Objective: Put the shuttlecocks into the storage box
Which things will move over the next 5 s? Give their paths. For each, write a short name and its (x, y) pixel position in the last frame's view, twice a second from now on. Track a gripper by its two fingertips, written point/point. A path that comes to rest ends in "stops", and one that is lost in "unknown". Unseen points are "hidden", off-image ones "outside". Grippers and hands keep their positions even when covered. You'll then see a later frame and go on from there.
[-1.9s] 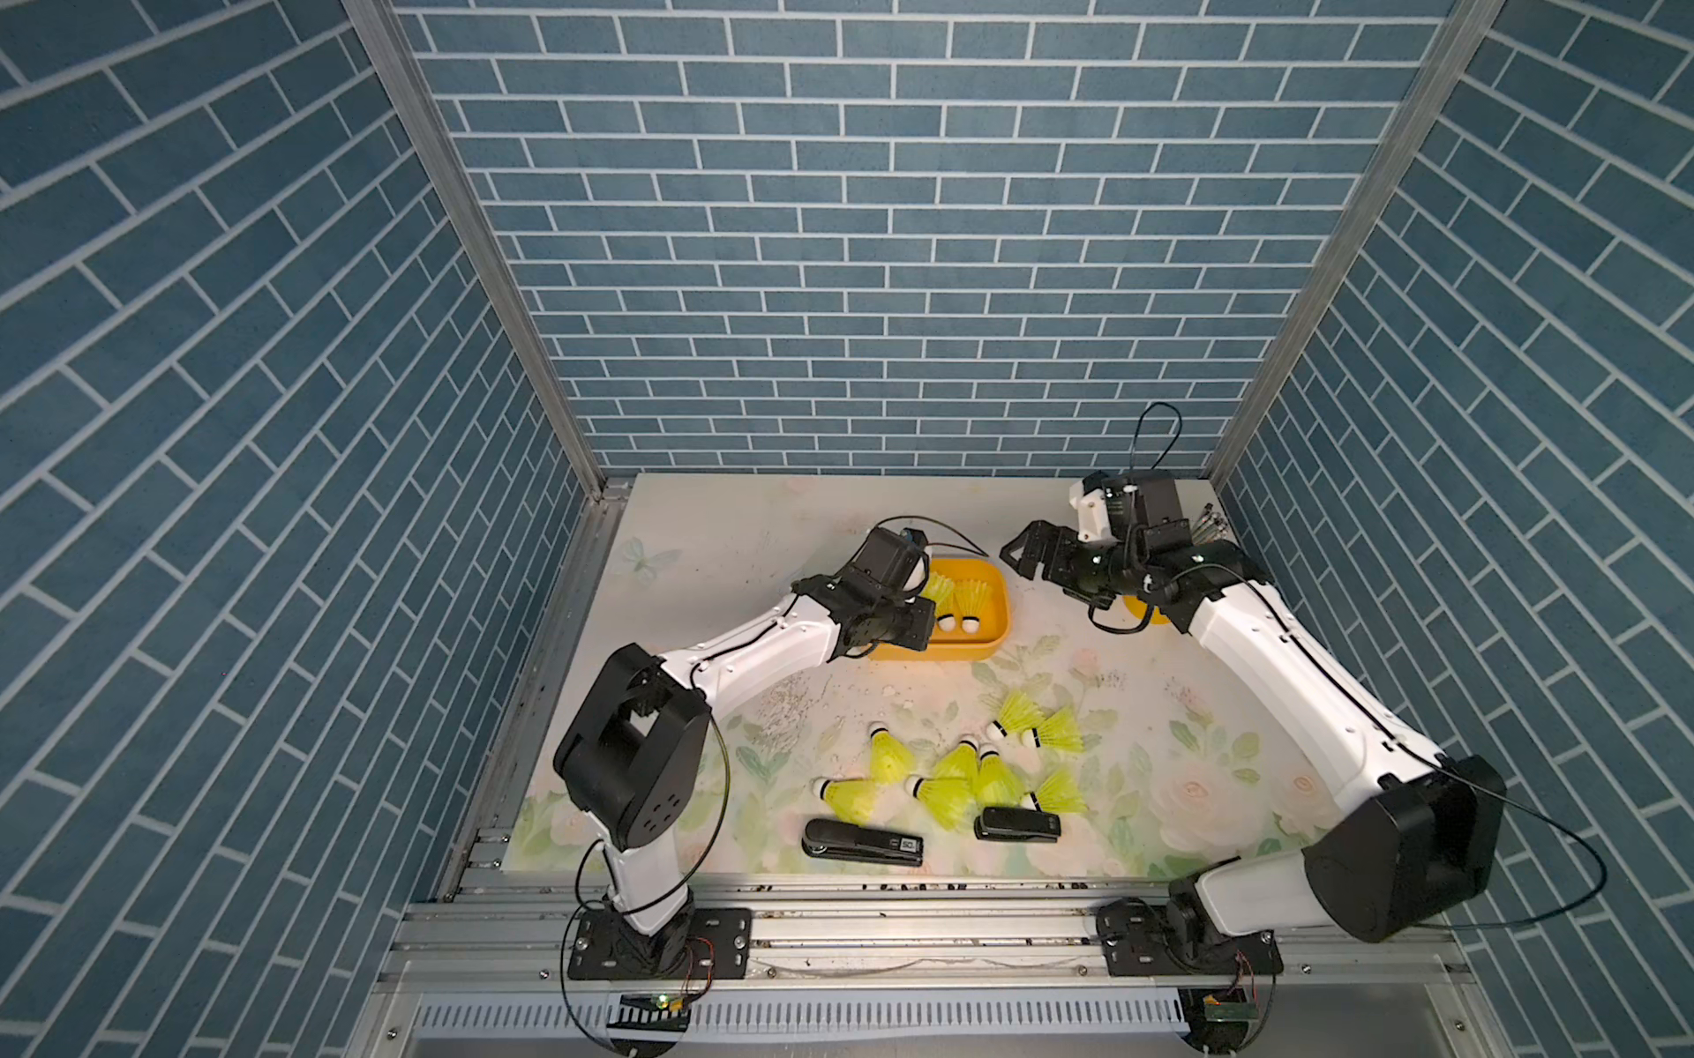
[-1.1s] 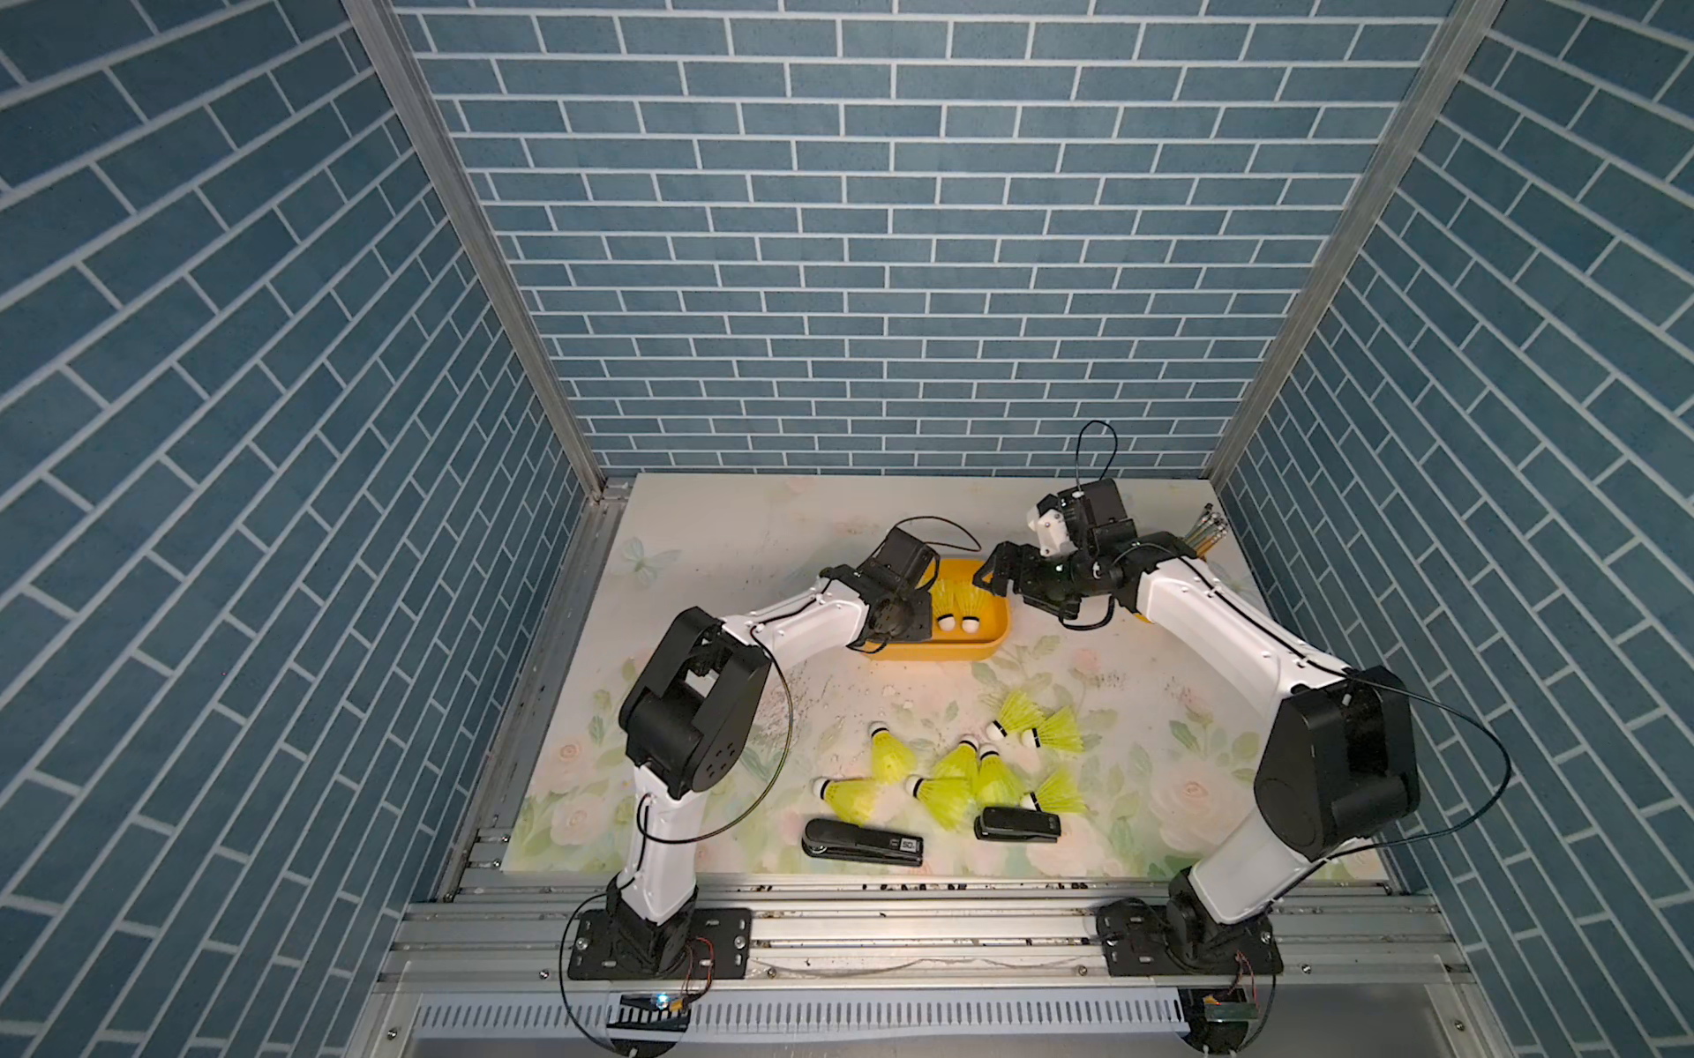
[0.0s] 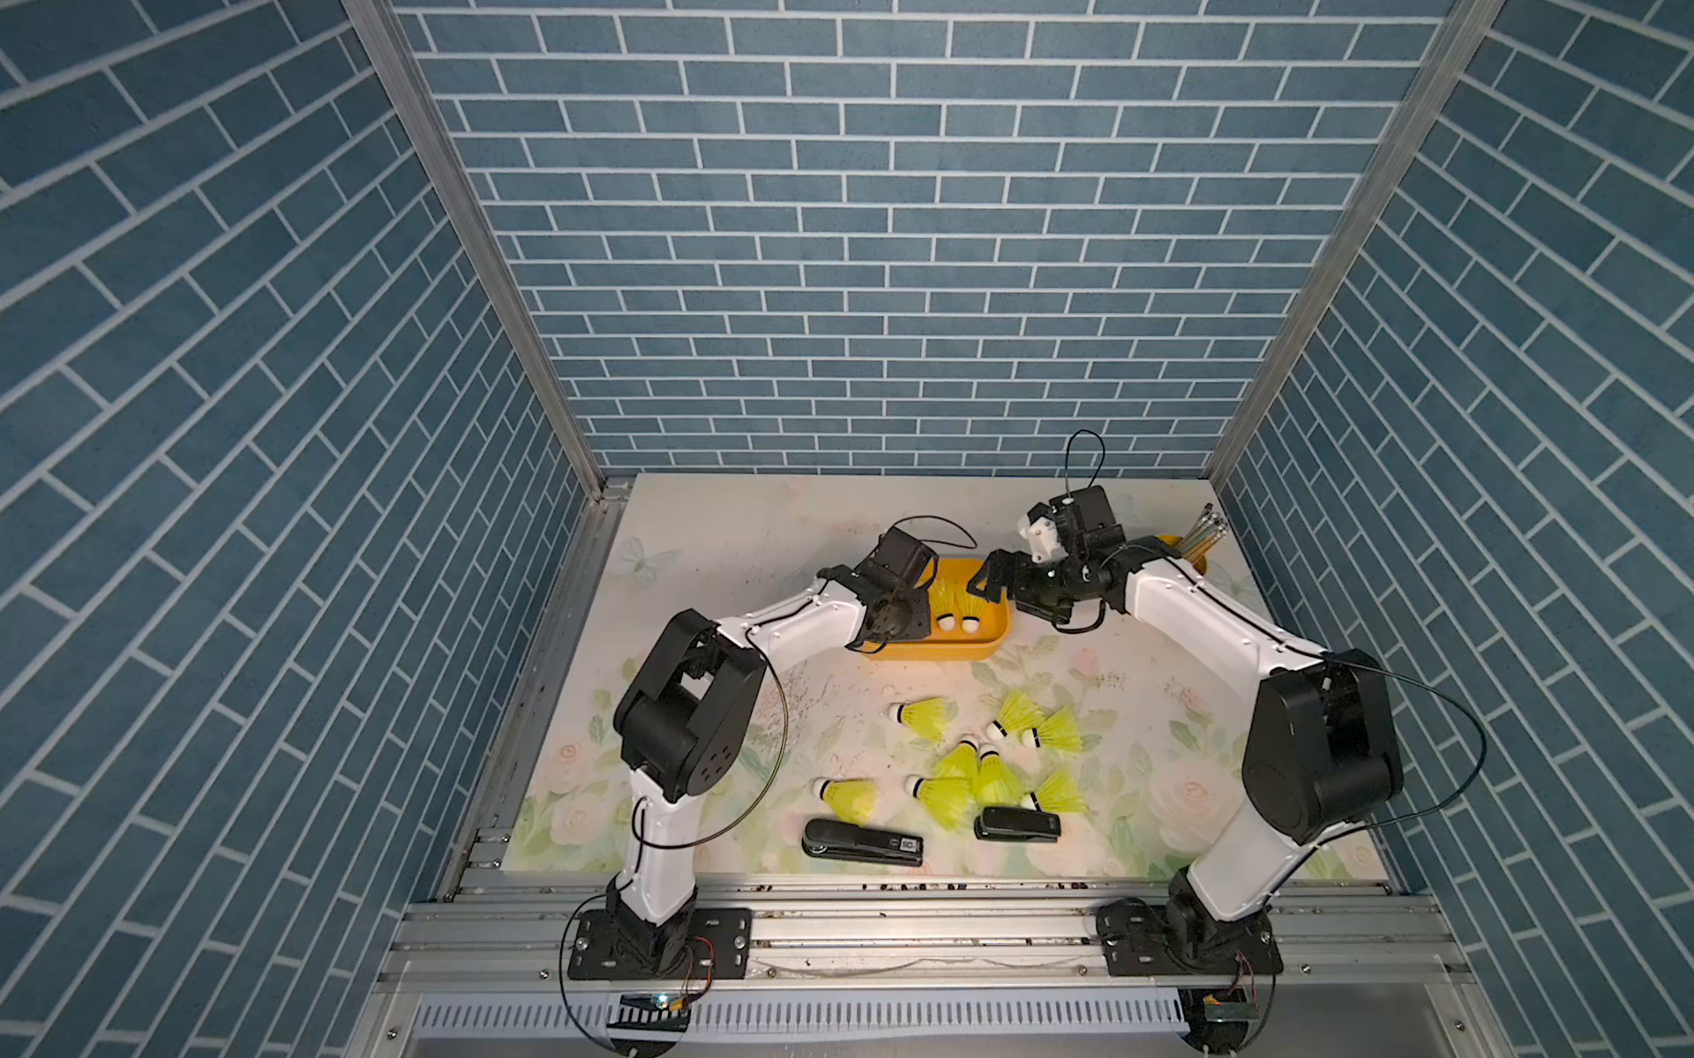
robot's left gripper: (897, 621)/(919, 619) (896, 624)/(919, 623) (882, 620)/(927, 617) (873, 617)/(924, 631) (891, 679)/(931, 707) (906, 694)/(942, 729) (906, 694)/(941, 730) (901, 689)/(945, 733) (900, 688)/(944, 732) (896, 682)/(942, 724) (871, 616)/(929, 635)
robot's right gripper: (969, 587)/(1016, 604) (969, 586)/(1015, 603) (973, 589)/(1020, 604) (973, 693)/(1021, 710) (1006, 713)/(1039, 745) (1022, 725)/(1045, 758) (1027, 726)/(1046, 758) (1027, 722)/(1046, 755) (1027, 726)/(1036, 743) (1048, 706)/(1058, 722) (1026, 605)/(1044, 614)

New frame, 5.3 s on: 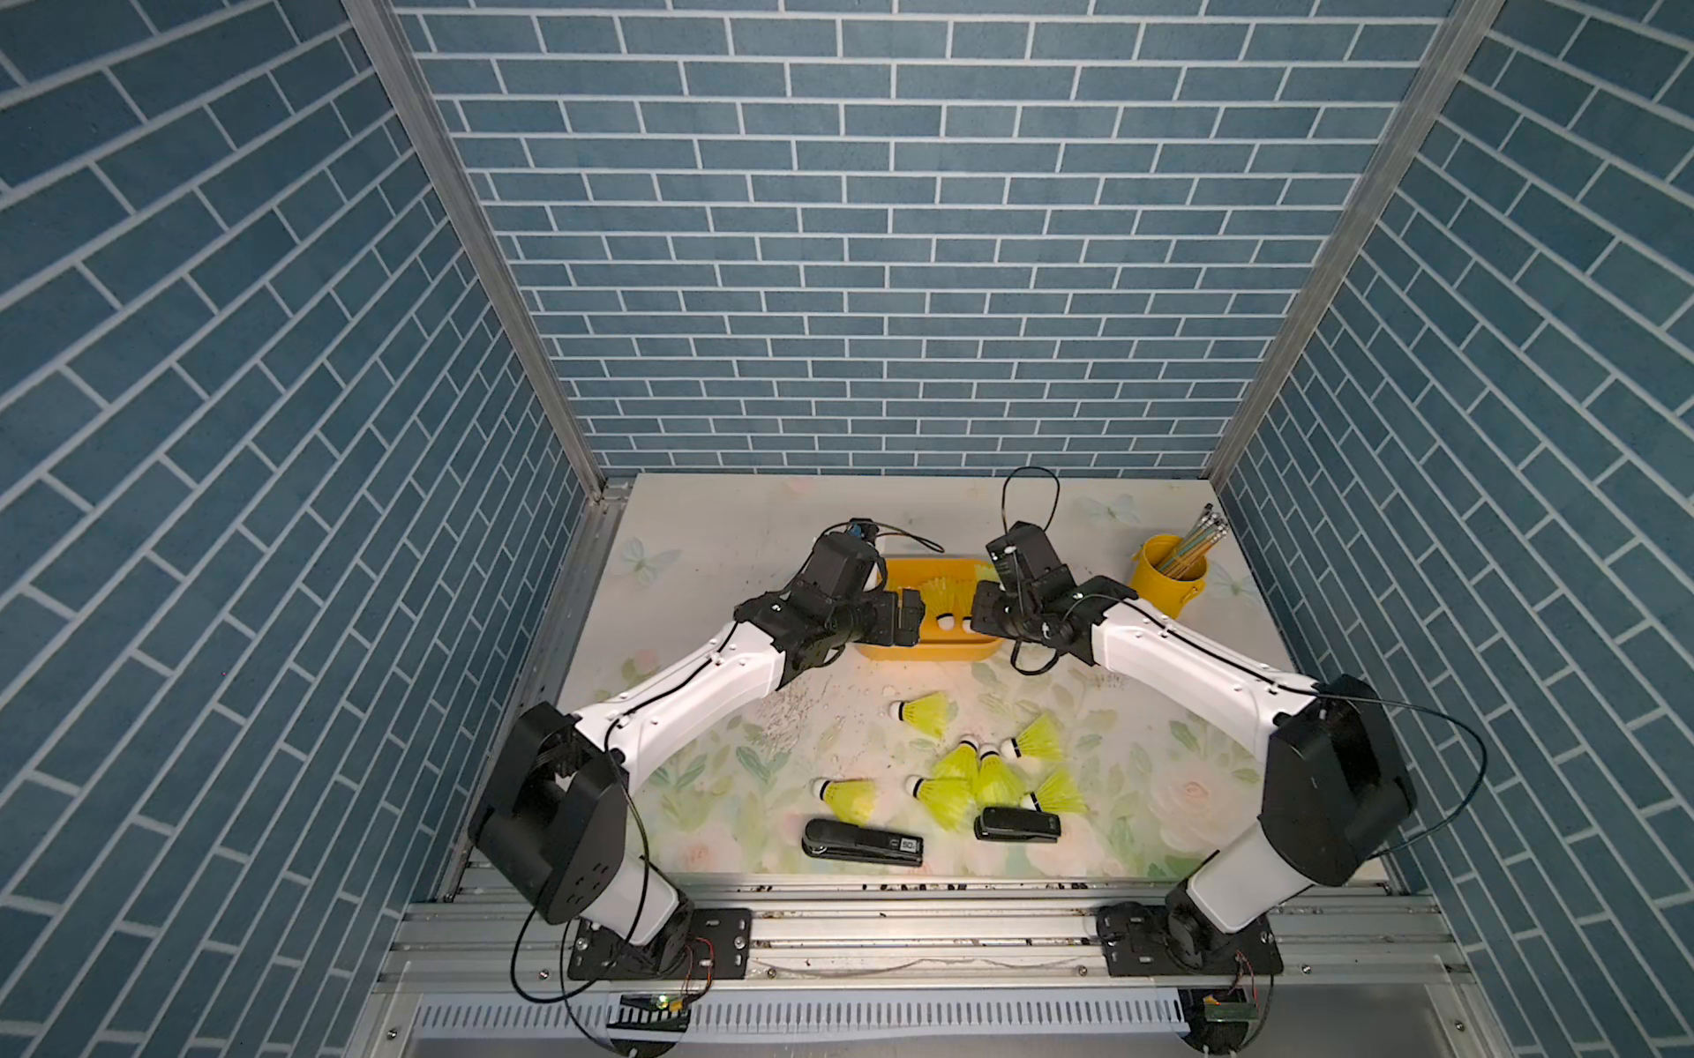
robot's left gripper: (860, 603)/(921, 609) (848, 615)/(910, 614) (856, 615)/(916, 614) (859, 612)/(919, 611) (862, 609)/(921, 608) (869, 612)/(928, 613) (872, 613)/(930, 615) (874, 604)/(930, 624) (858, 652)/(889, 703) (876, 670)/(893, 725) (888, 689)/(897, 738)
robot's right gripper: (977, 607)/(994, 610) (954, 614)/(970, 615) (955, 627)/(972, 628) (955, 631)/(972, 631) (954, 631)/(973, 631) (953, 630)/(976, 630) (951, 628)/(979, 628) (951, 601)/(1005, 602) (972, 673)/(1026, 675) (972, 713)/(1020, 720) (972, 704)/(1017, 713)

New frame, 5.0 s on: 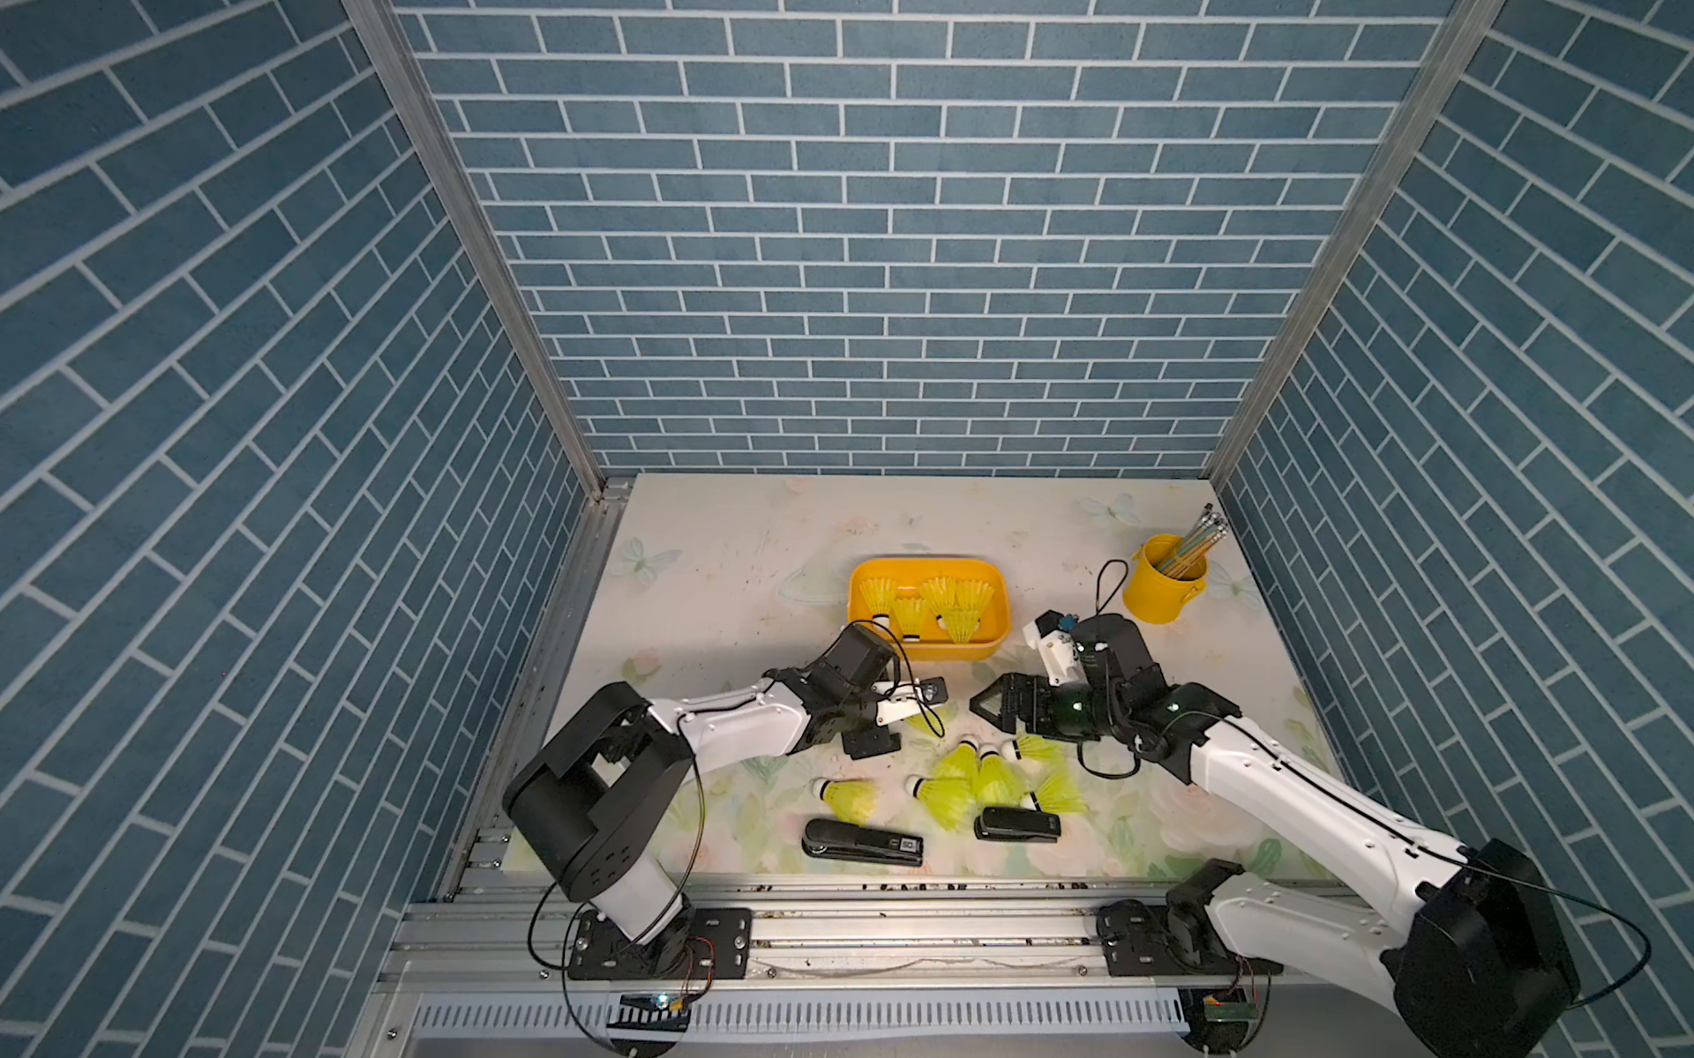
yellow shuttlecock: (918, 712) (918, 712) (924, 714) (925, 707) (923, 663) (892, 579) (895, 595) (901, 604) (906, 612) stops
robot's left gripper: (888, 689)/(897, 738) (894, 695)/(900, 737) (901, 699)/(905, 730) (904, 706)/(907, 725) (910, 663)/(919, 681) (877, 598)/(895, 602) (873, 608)/(890, 608) (871, 614)/(889, 613) (867, 619)/(885, 618) (863, 619)/(889, 618) (852, 613)/(887, 610)
robot's right gripper: (972, 704)/(1017, 713) (990, 699)/(1031, 717) (994, 696)/(1031, 716) (994, 693)/(1031, 714) (1004, 602)/(1041, 620) (970, 560)/(1007, 574) (957, 582)/(994, 596) (946, 587)/(980, 598) stops

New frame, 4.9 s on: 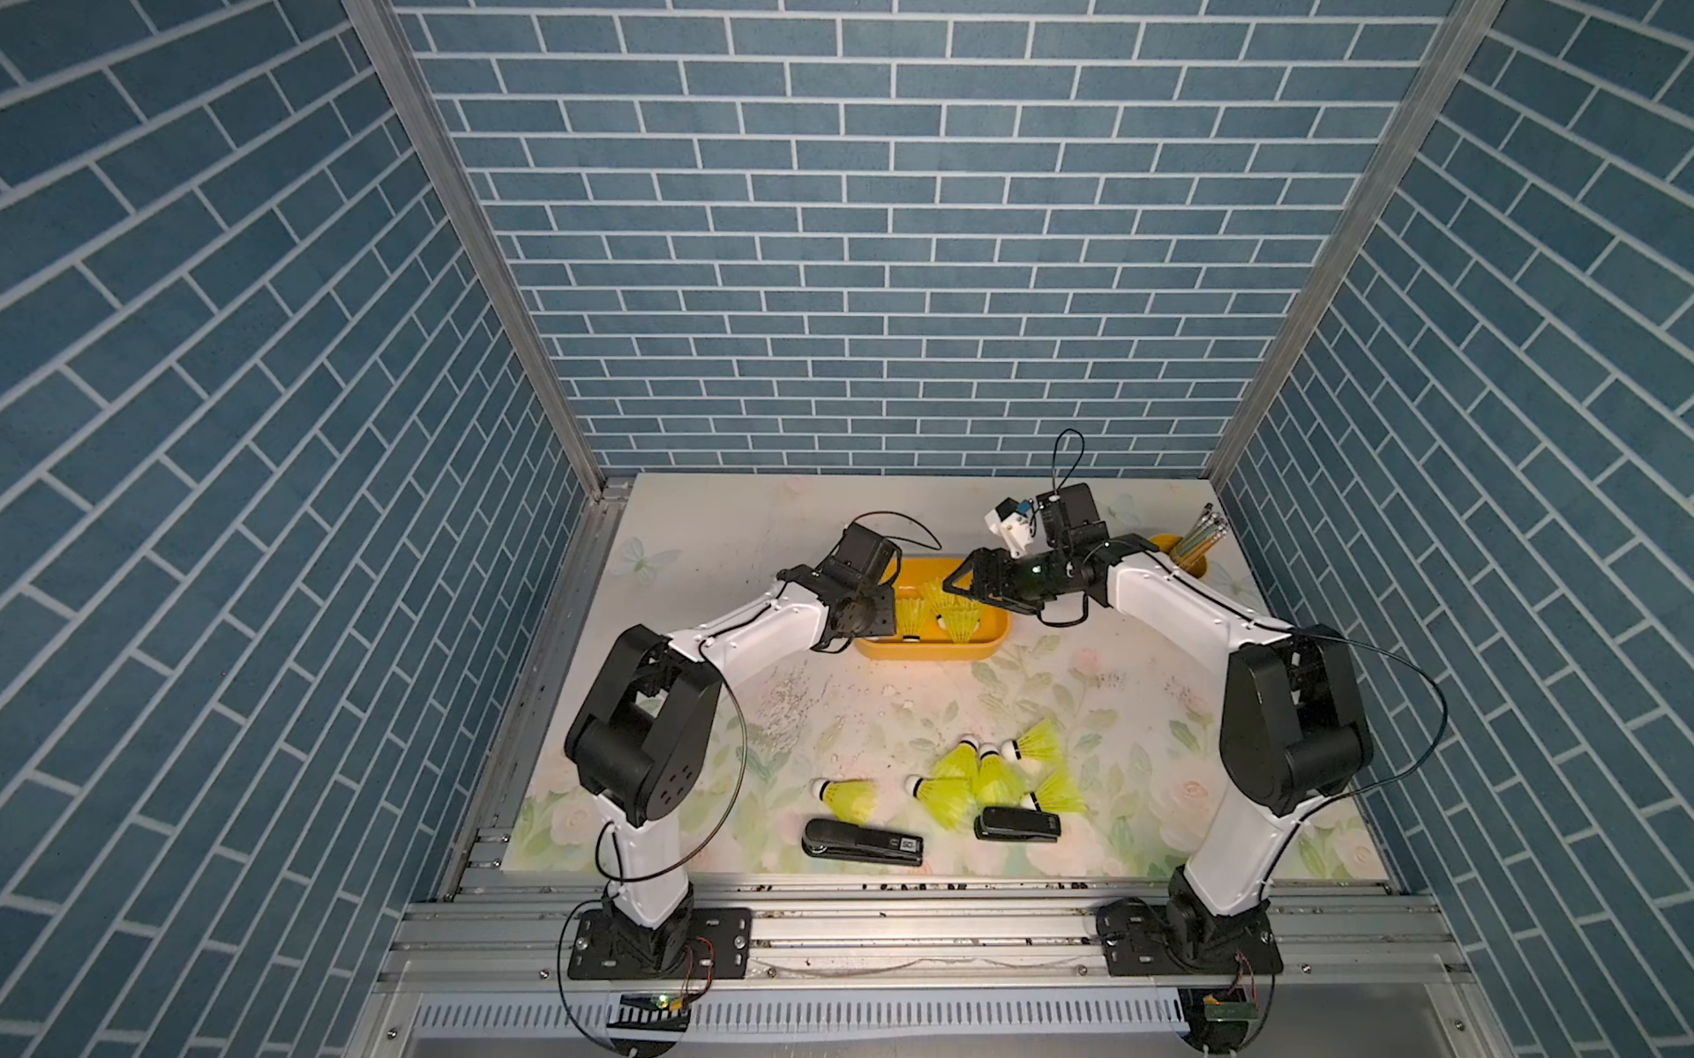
robot's left gripper: (855, 617)/(888, 615) (846, 606)/(886, 603) (836, 594)/(879, 600) (835, 617)/(876, 631) (847, 642)/(885, 660) (857, 658)/(905, 697) stops
robot's right gripper: (945, 585)/(978, 597) (951, 581)/(985, 591) (972, 599)/(1006, 607) (958, 657)/(995, 653) (985, 693)/(1020, 696) (996, 716)/(1029, 745) (1005, 734)/(1030, 767) (1004, 735)/(1025, 768) (1008, 737)/(1023, 762) (1005, 734)/(1015, 751) (1010, 725)/(1021, 741)

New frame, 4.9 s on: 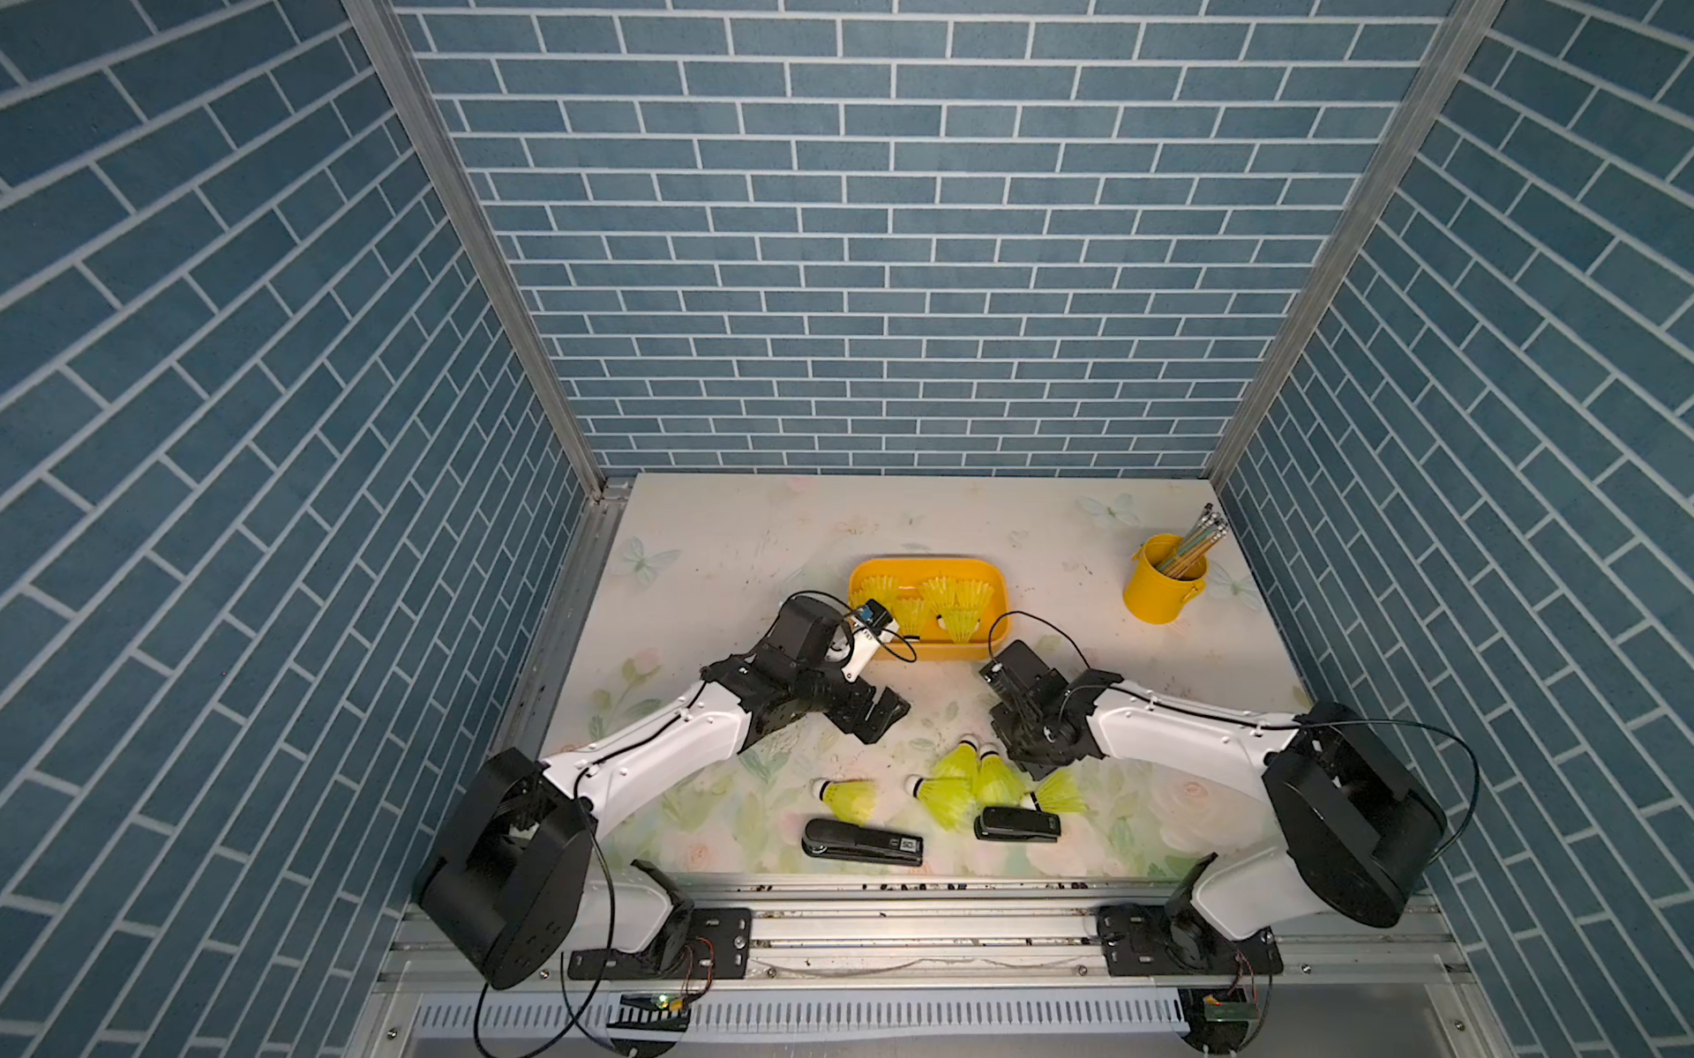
robot's left gripper: (861, 670)/(907, 709) (852, 628)/(902, 647) (812, 604)/(863, 600) (810, 627)/(859, 617) (818, 641)/(865, 631) (836, 639)/(882, 631) (844, 632)/(891, 626) (843, 631)/(890, 625) (842, 630)/(890, 624) (837, 624)/(886, 623) (838, 628)/(889, 639)
robot's right gripper: (1007, 731)/(1018, 748) (1000, 635)/(1015, 648) (937, 604)/(955, 606) (917, 619)/(934, 619) (917, 625)/(934, 625) (922, 627)/(939, 627) (923, 631)/(941, 631) (921, 631)/(946, 631) (921, 615)/(949, 615) (924, 599)/(954, 600) (937, 597)/(967, 598)

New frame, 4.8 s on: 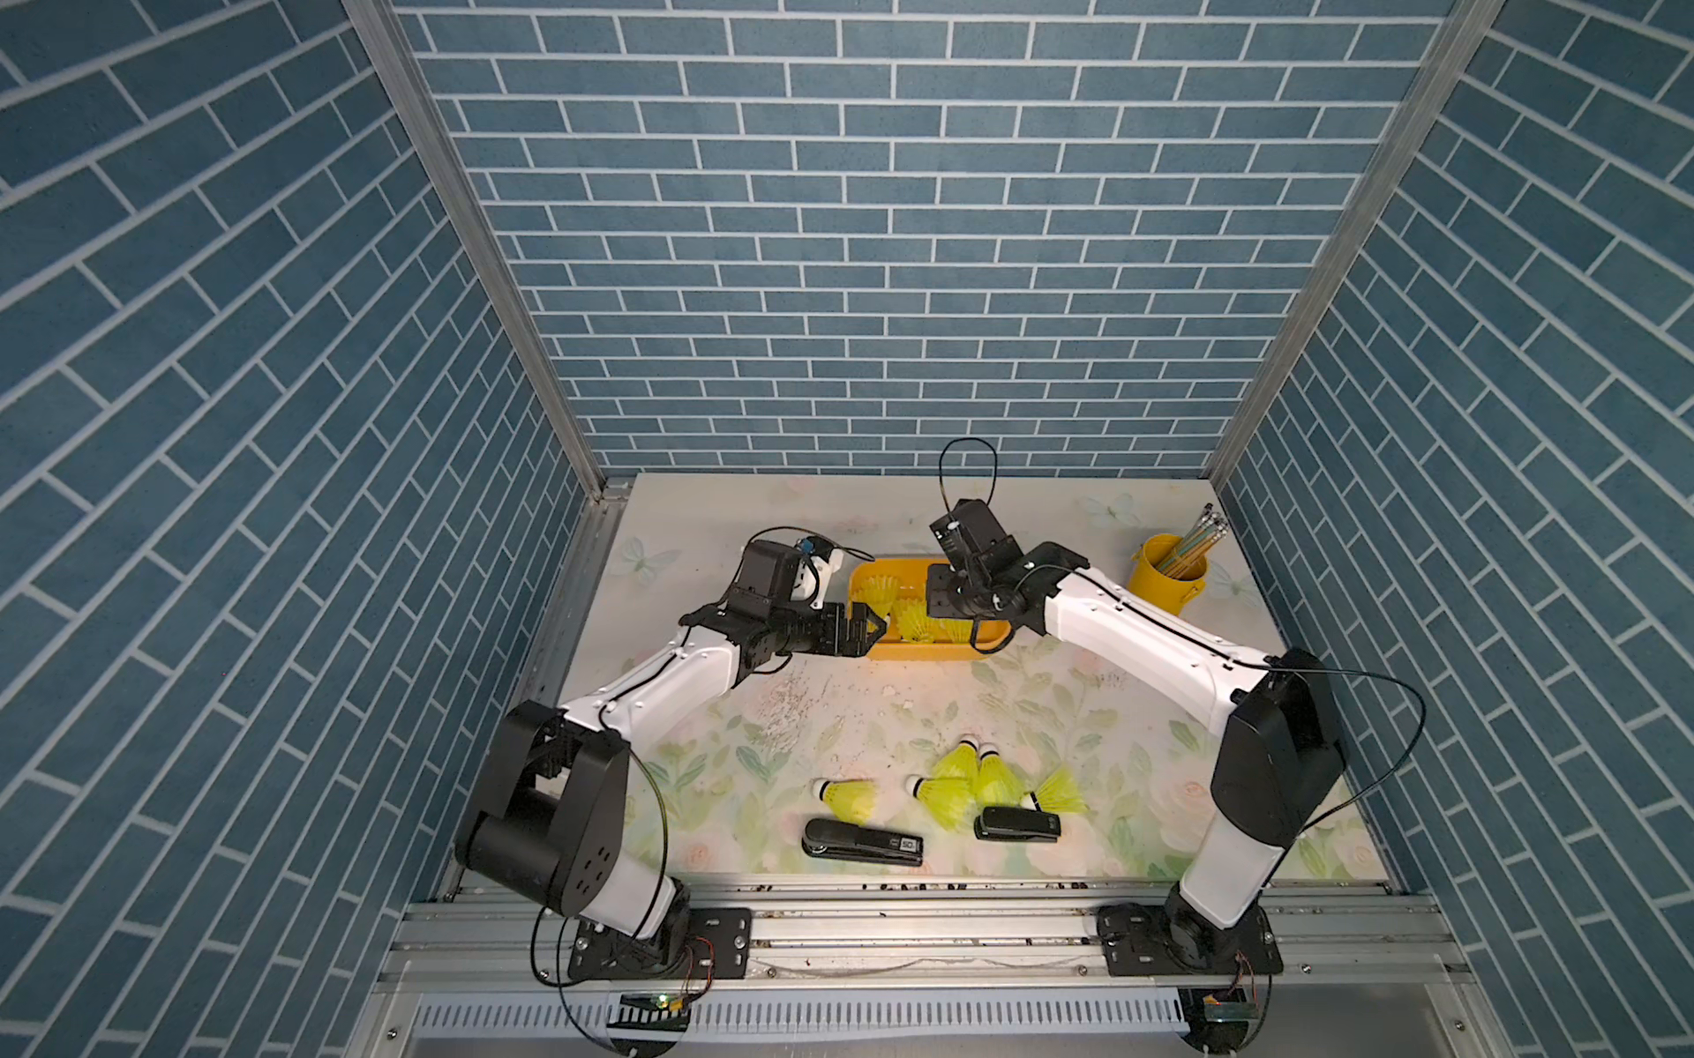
yellow shuttlecock: (940, 796) (940, 796) (940, 796) (940, 796) (940, 796) (940, 796) (940, 796) (942, 799) (946, 790) (953, 775) (923, 632)
robot's left gripper: (835, 625)/(885, 628) (850, 638)/(895, 665) (879, 679)/(908, 725) (903, 726)/(914, 788) (909, 748)/(912, 806) (914, 769)/(913, 817) (918, 779)/(916, 812) (924, 787)/(923, 809) (926, 781)/(925, 803) (932, 747)/(935, 771) (904, 627)/(917, 642)
robot's right gripper: (929, 591)/(959, 593) (956, 620)/(991, 620) (973, 690)/(1008, 687) (975, 723)/(1021, 724) (1008, 745)/(1064, 754) (1009, 753)/(1065, 766) (1009, 757)/(1064, 772) (1007, 767)/(1057, 785) (1006, 763)/(1055, 781) (1012, 665)/(1063, 684) (1006, 584)/(1055, 601)

